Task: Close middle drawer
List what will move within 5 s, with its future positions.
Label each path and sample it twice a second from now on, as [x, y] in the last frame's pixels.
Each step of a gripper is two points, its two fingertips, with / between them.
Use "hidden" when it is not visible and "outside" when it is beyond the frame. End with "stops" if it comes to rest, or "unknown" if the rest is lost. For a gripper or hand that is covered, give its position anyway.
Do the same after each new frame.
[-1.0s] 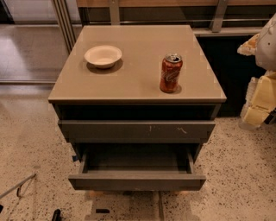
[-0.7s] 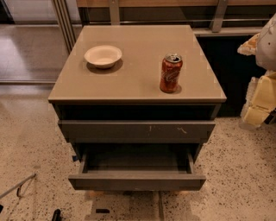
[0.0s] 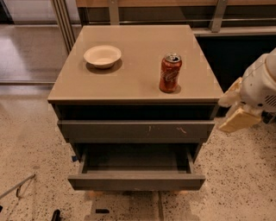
robot gripper: [219, 103]/[220, 129] [199, 148]/[201, 152] [189, 170]/[191, 174] [188, 174]/[190, 178] [182, 188]/[184, 192] [177, 198]/[179, 202] [175, 201]/[177, 205] [172, 201]/[174, 205] [169, 195]/[169, 199] [165, 189]/[166, 192] [163, 182]/[163, 186]

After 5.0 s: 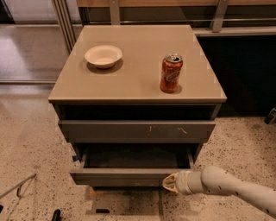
gray drawer: [137, 167] [137, 163] [137, 162] [137, 162] [137, 161] [137, 160] stops
robot gripper: [163, 182]/[163, 186] [161, 177]/[162, 180] [161, 175]/[161, 178] [160, 173]/[161, 177] [159, 169]/[159, 172] [157, 165]/[158, 168] [156, 164]/[157, 167] [157, 163]/[157, 167] [159, 163]/[159, 167] [158, 163]/[159, 167] [159, 168]/[160, 172]

